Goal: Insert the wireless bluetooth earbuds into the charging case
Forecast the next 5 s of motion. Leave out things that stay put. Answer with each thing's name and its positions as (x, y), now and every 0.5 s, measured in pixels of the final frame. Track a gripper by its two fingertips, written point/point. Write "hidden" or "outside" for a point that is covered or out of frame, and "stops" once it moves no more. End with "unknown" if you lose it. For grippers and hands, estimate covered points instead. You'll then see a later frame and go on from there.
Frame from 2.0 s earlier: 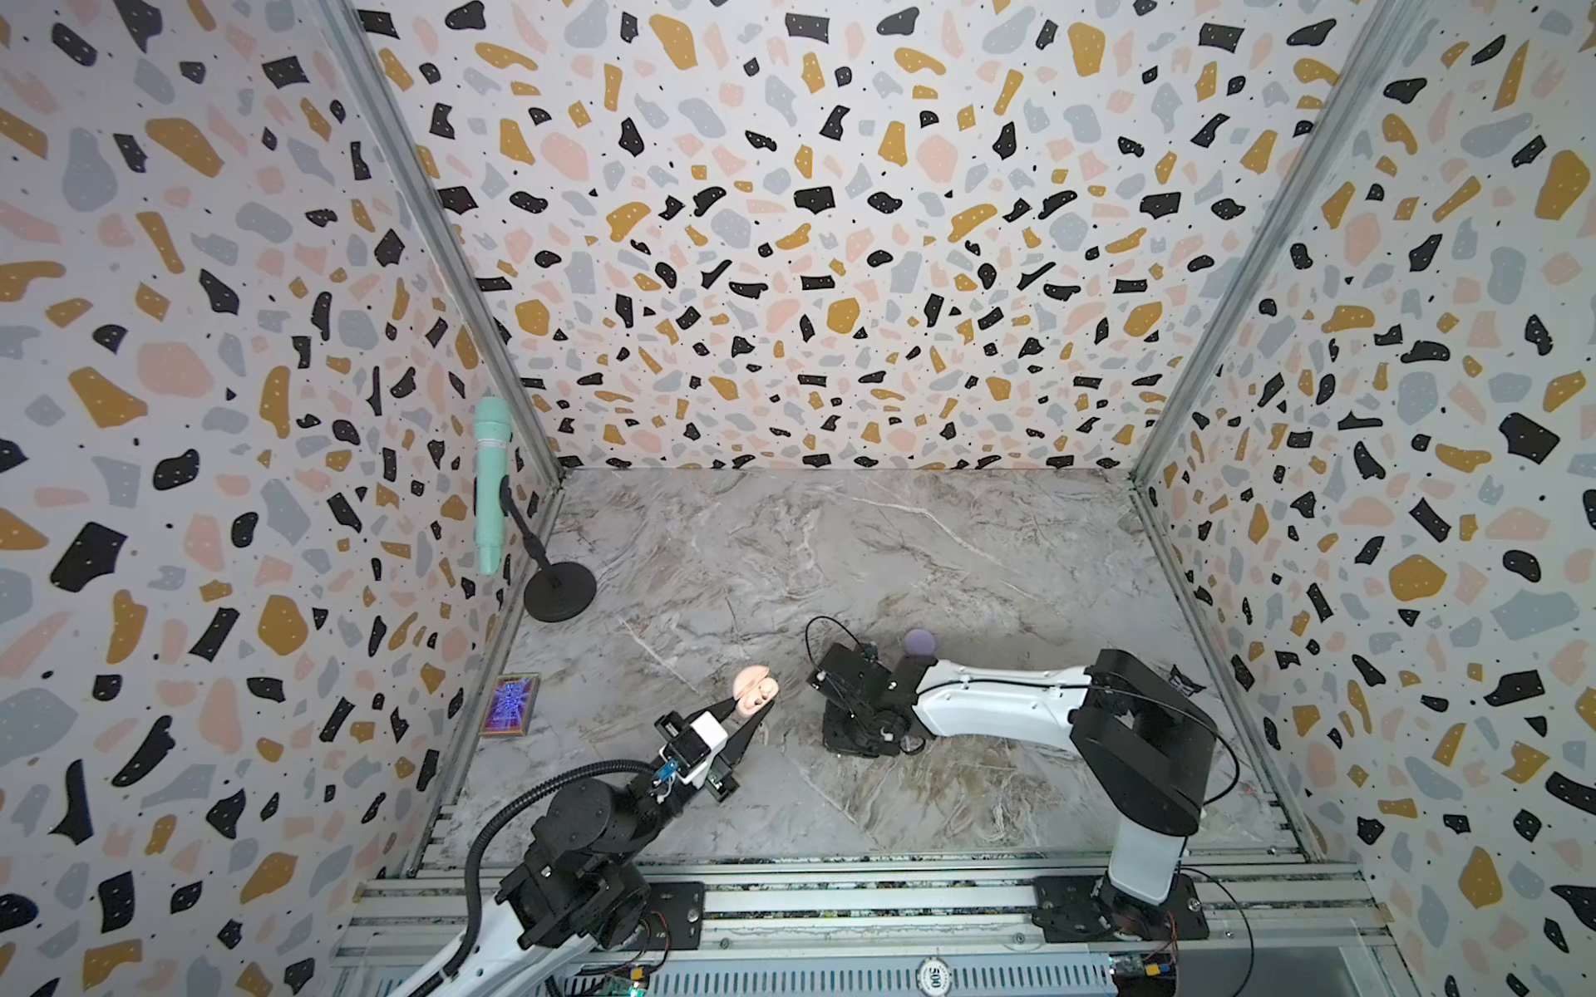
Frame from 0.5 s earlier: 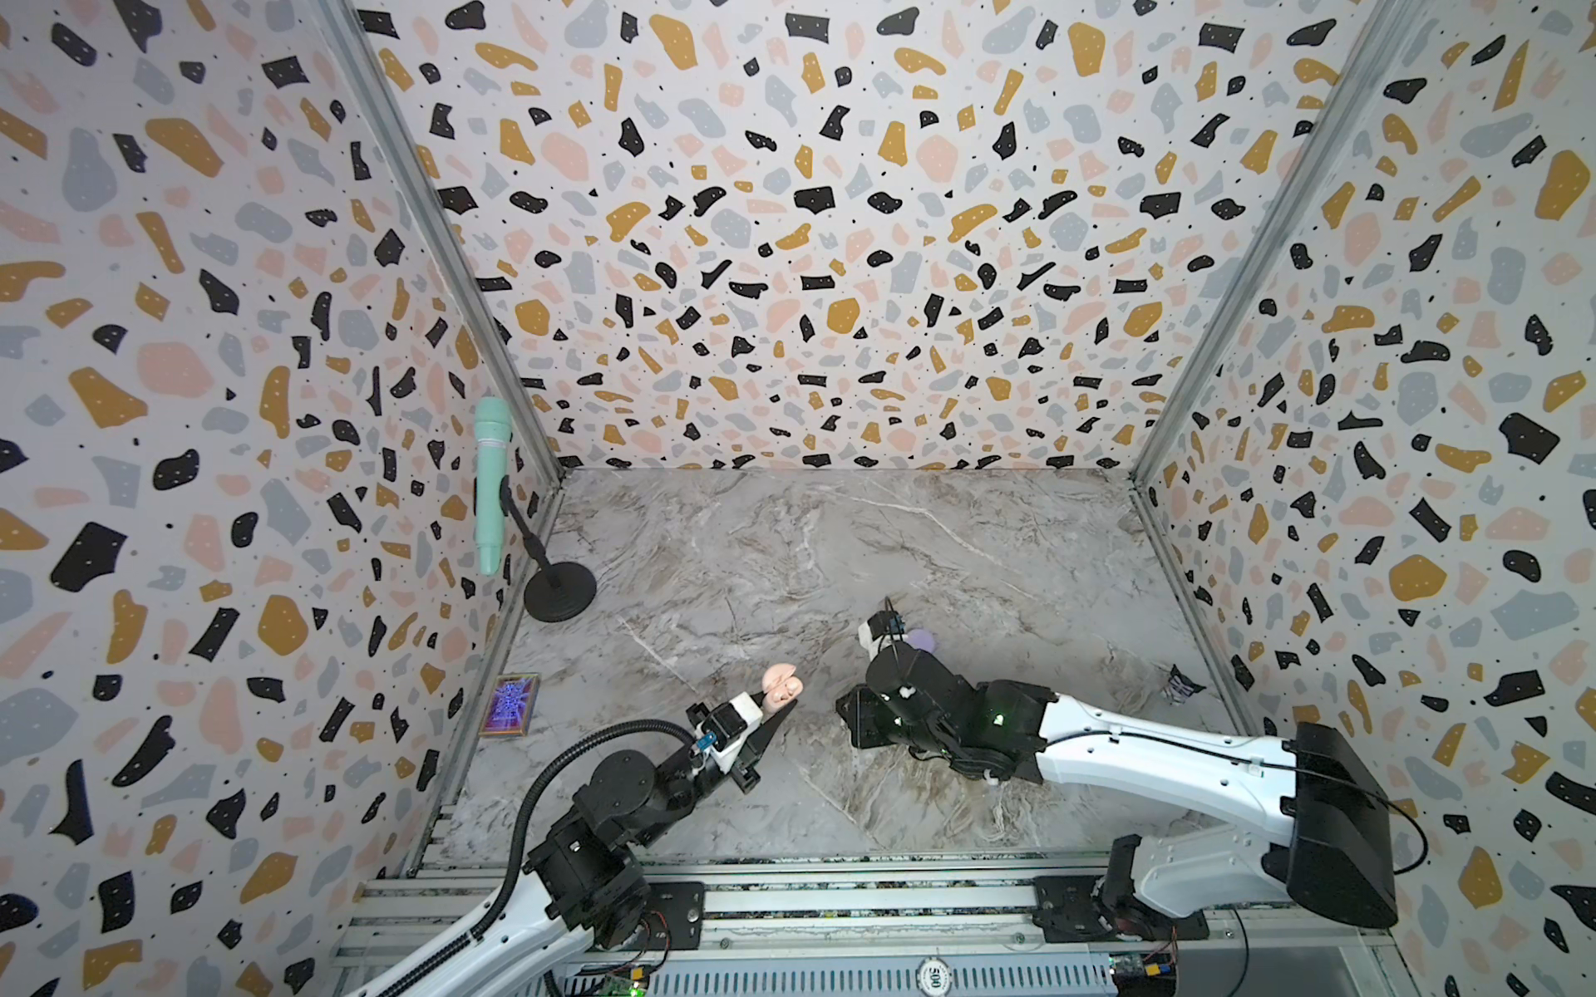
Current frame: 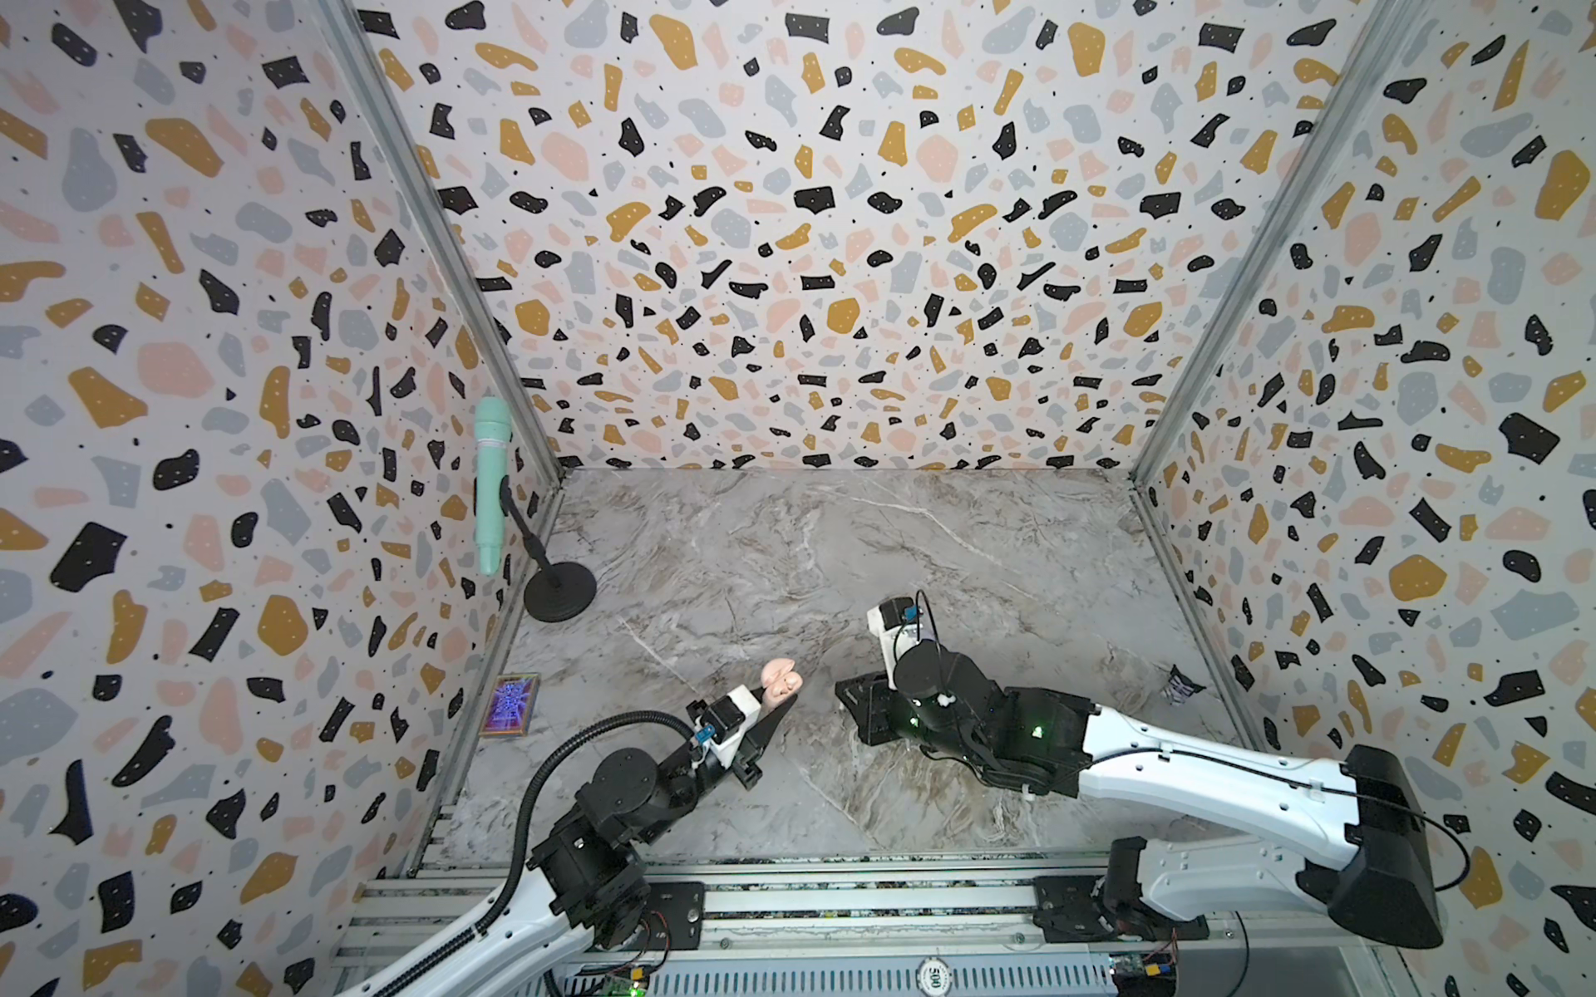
right gripper: (838, 683)/(840, 690) (824, 679)/(824, 687) (811, 675)/(813, 682) (800, 673)/(800, 680) (796, 673)/(797, 680) stops

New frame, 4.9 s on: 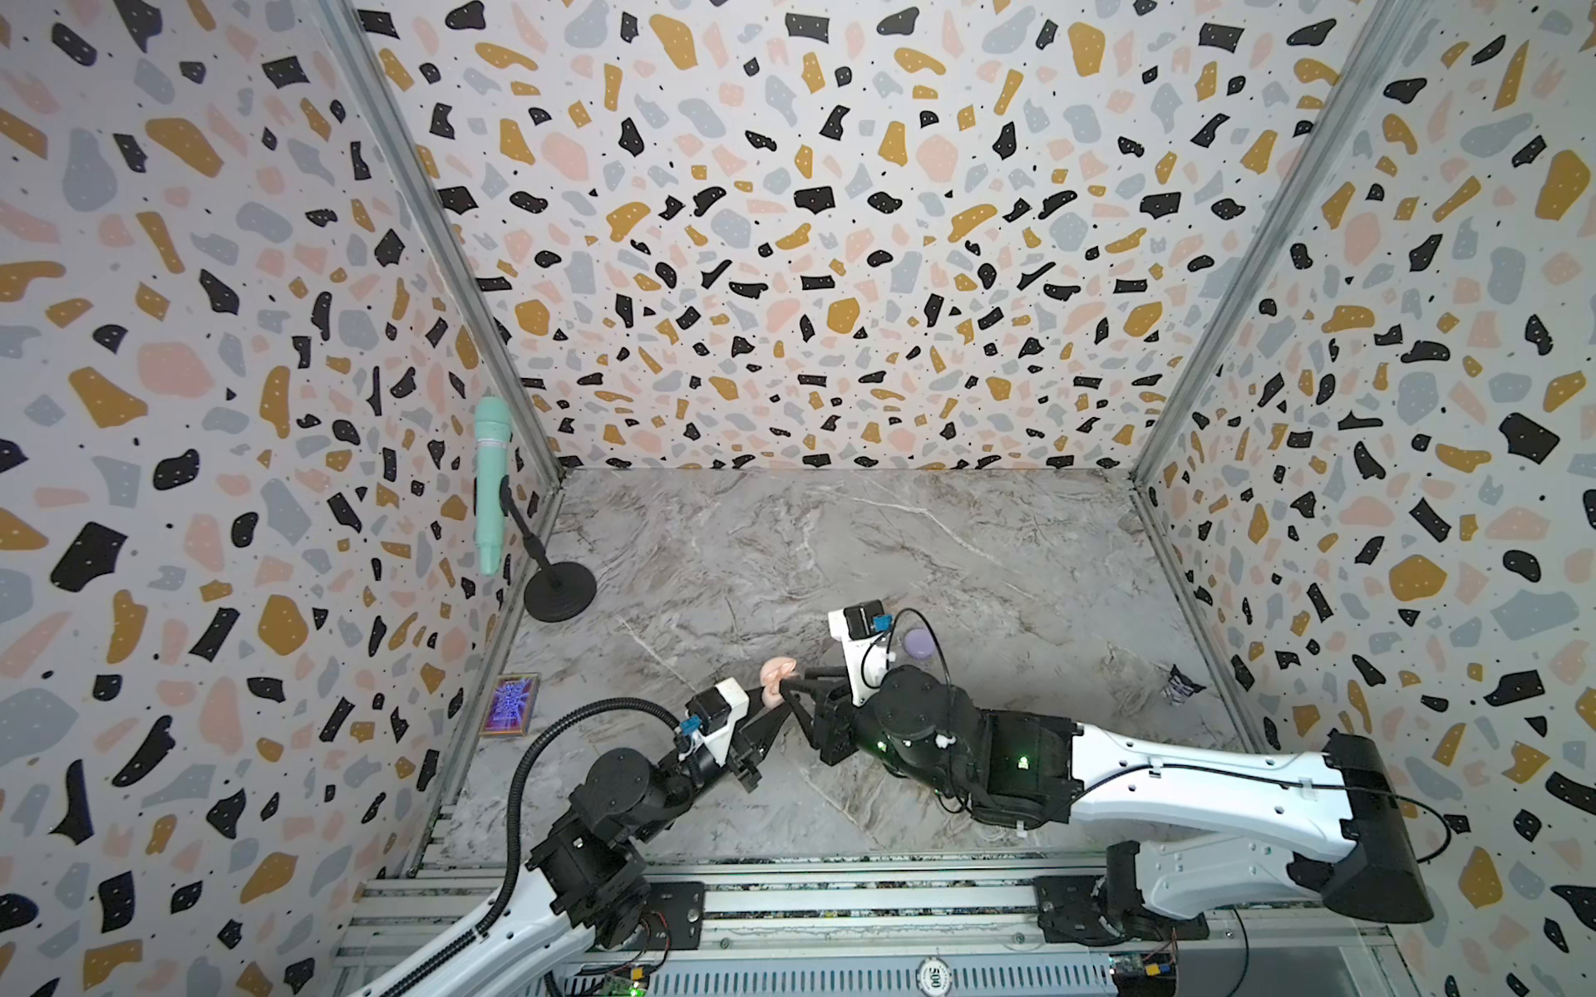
pink charging case: (778, 675) (778, 675) (769, 677) (760, 677) (747, 674) stops
left gripper: (766, 685)/(793, 698) (766, 685)/(798, 696) (758, 687)/(791, 695) (748, 687)/(780, 694) (737, 684)/(770, 688) (728, 680)/(761, 683) stops
right gripper: (781, 678)/(783, 685) (797, 671)/(802, 683) (873, 641)/(891, 694) (890, 643)/(915, 704) (857, 672)/(878, 719) (809, 701)/(826, 733) (771, 718)/(786, 742) (752, 725)/(764, 745) stops

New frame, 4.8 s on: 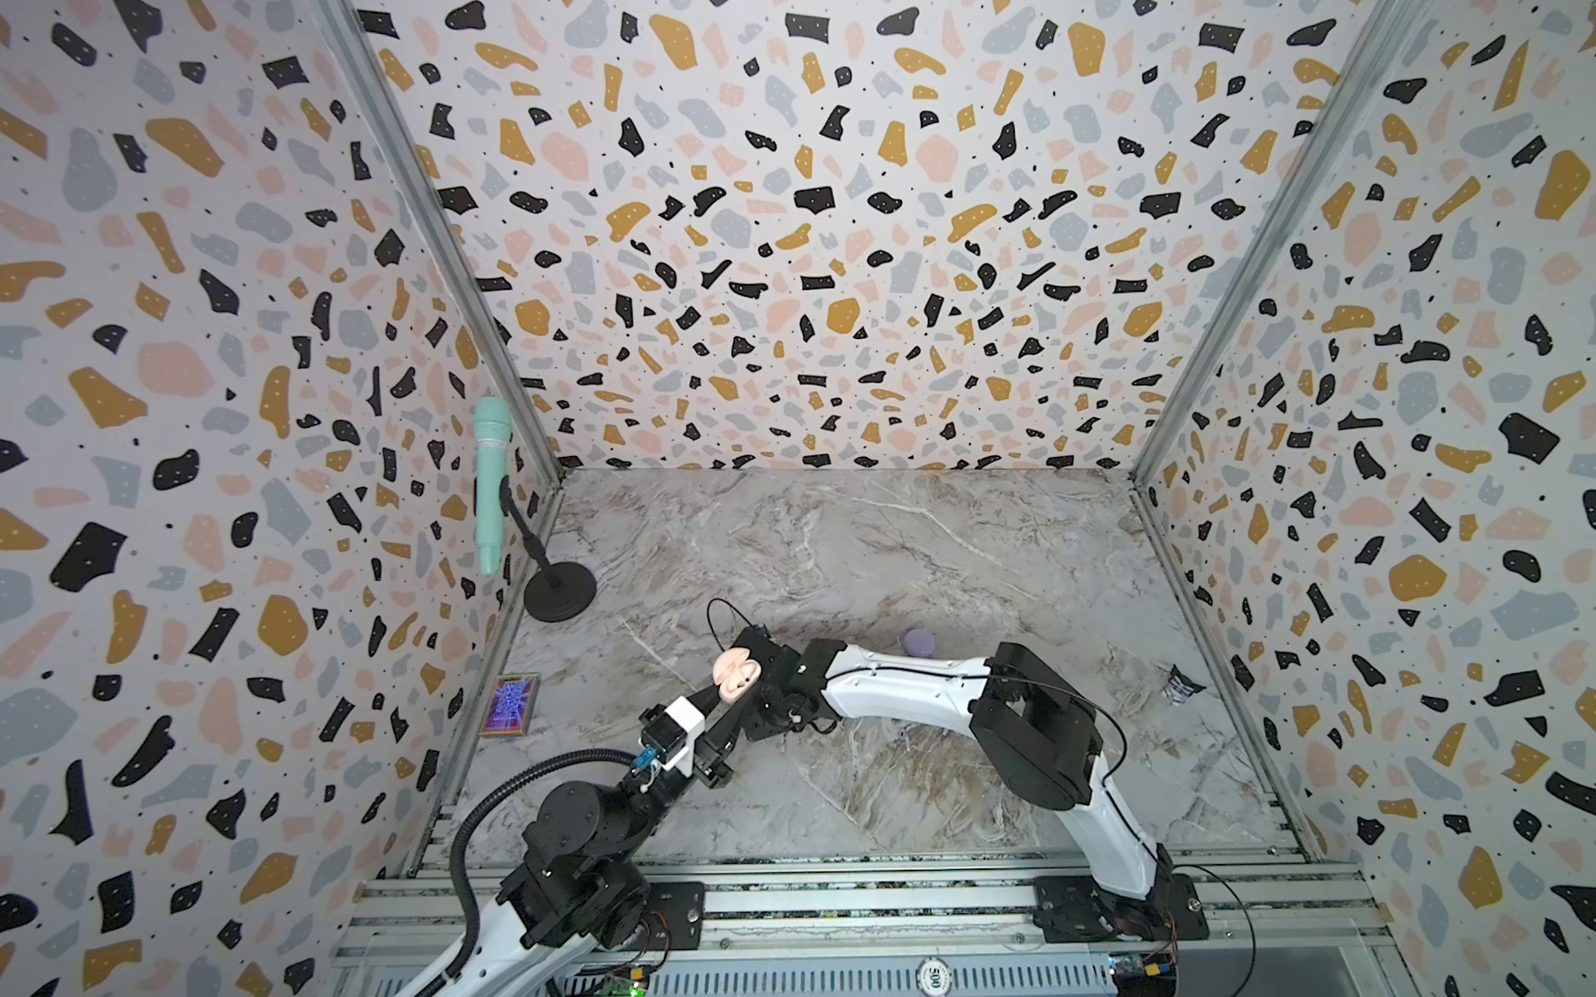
right gripper: (741, 723)/(753, 740) (750, 731)/(762, 748) (759, 739)/(771, 756) (769, 750)/(779, 766) (759, 771)/(771, 786) (756, 768)/(767, 784) (758, 759)/(768, 777) (769, 754)/(781, 771) (781, 750)/(793, 765) (782, 737)/(793, 751) (776, 719)/(784, 733)

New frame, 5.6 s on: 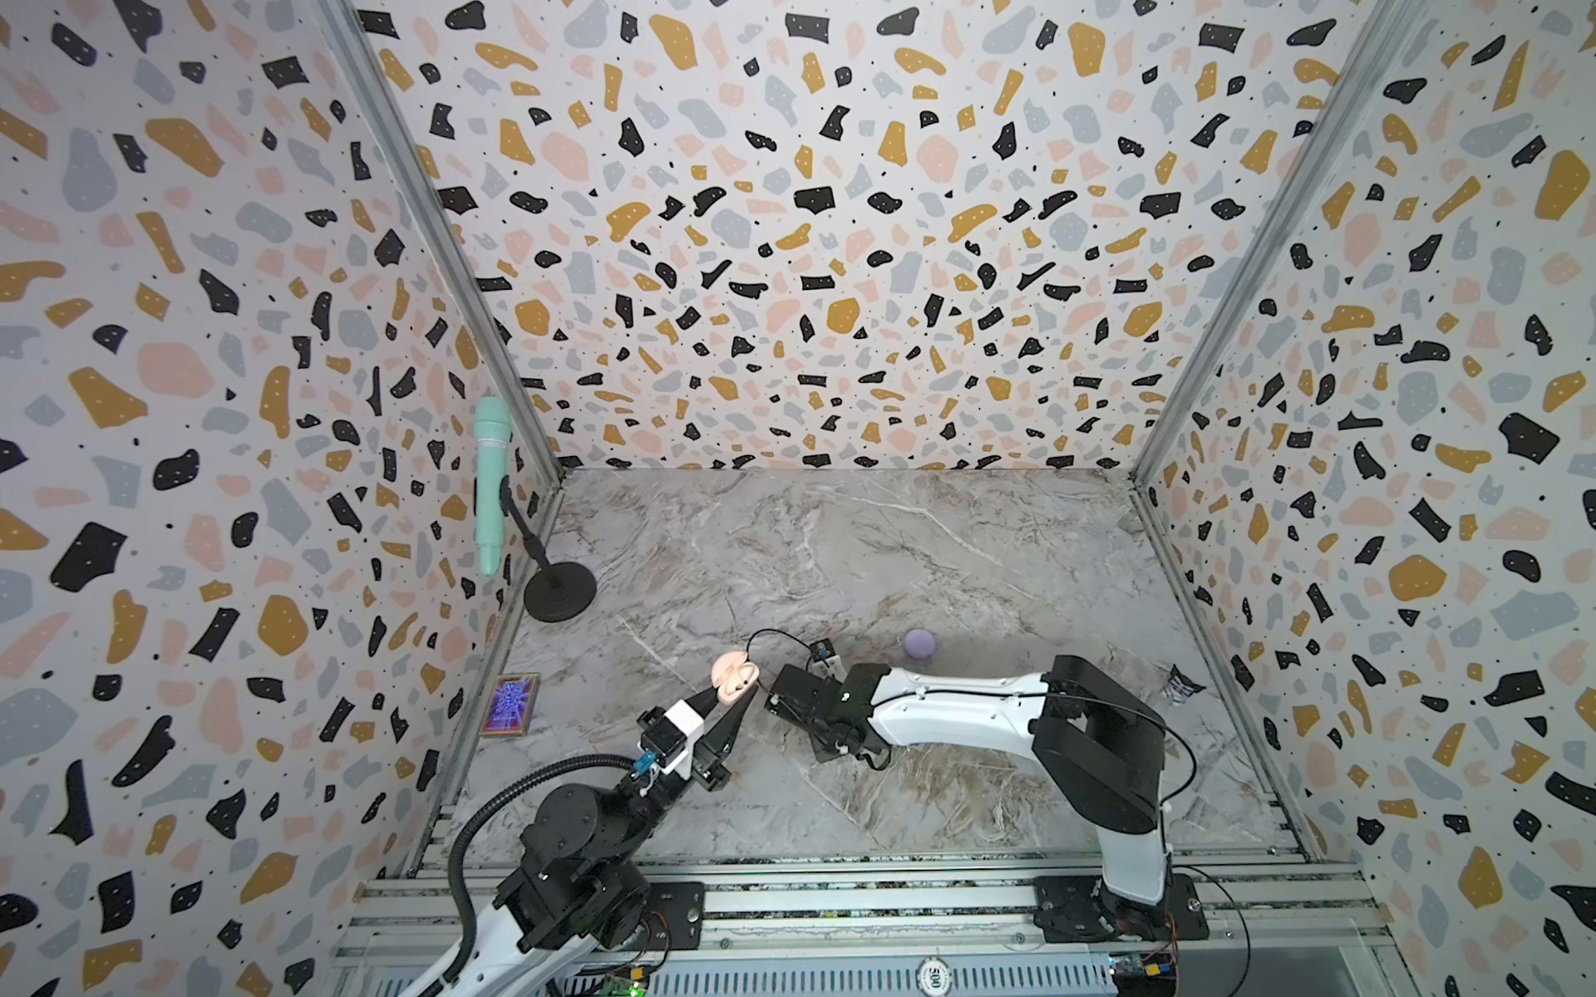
right gripper: (768, 698)/(773, 710) (756, 710)/(761, 723) (833, 740)/(843, 750) (834, 737)/(844, 747) stops

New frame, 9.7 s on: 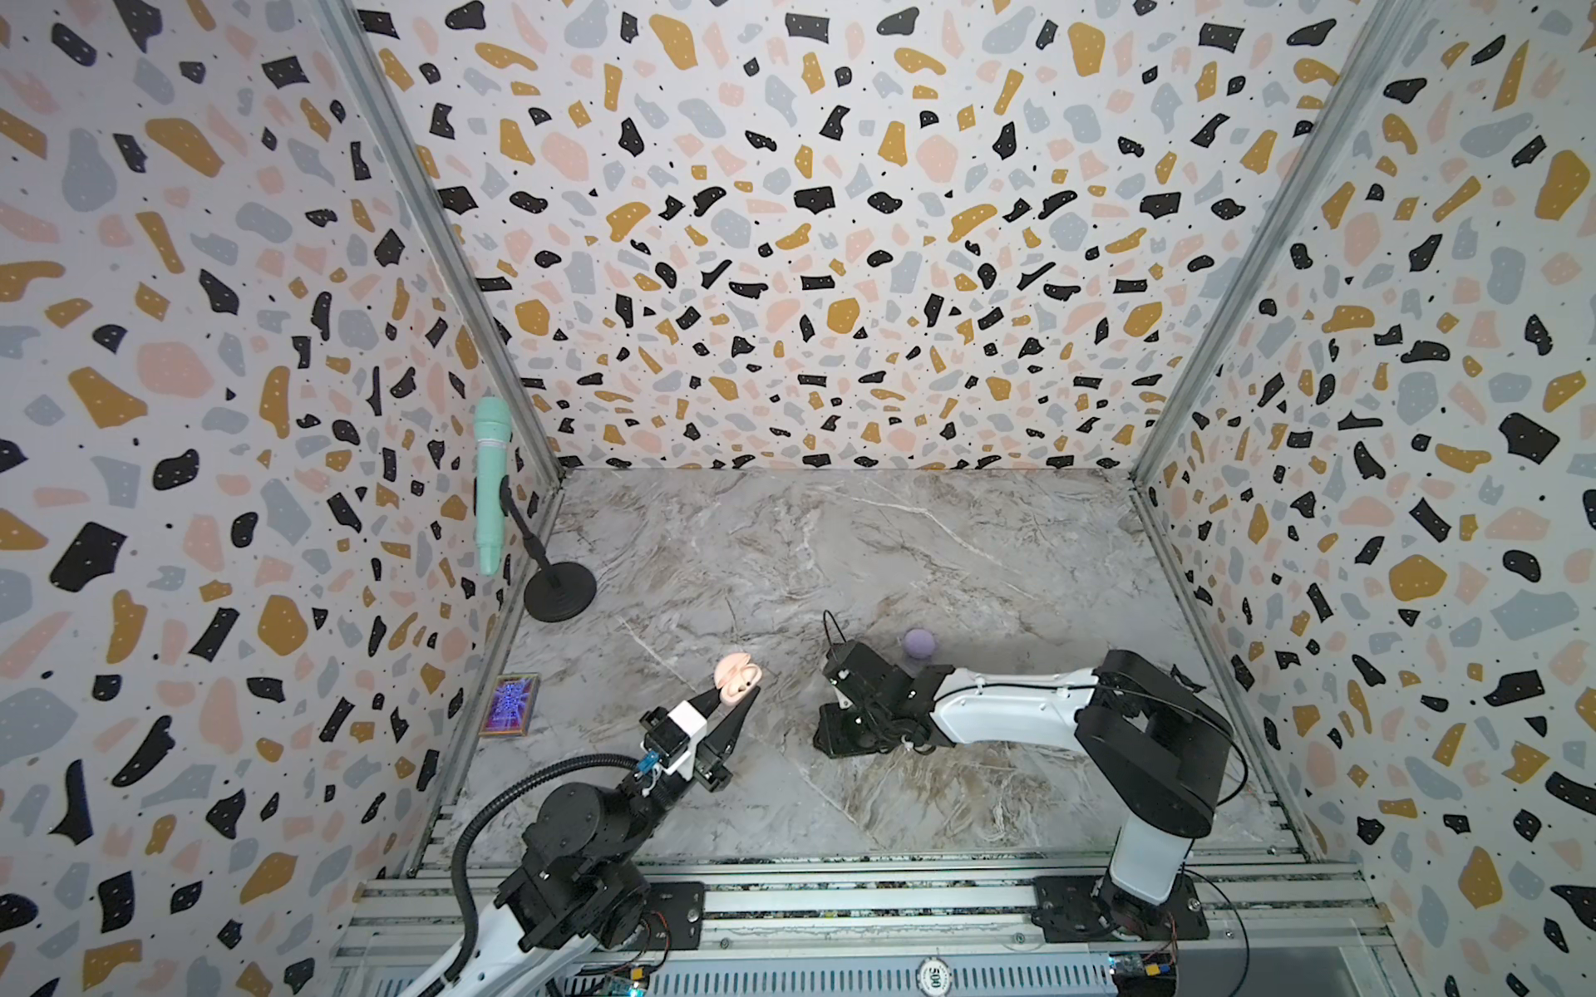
right gripper: (815, 743)/(828, 755) (833, 710)/(840, 723) (823, 728)/(833, 738) (817, 729)/(825, 739) (802, 732)/(809, 742) (773, 735)/(780, 746) (745, 738)/(751, 750) (722, 748)/(727, 761) (724, 754)/(728, 767) (775, 757)/(779, 769) (841, 777)/(848, 787)

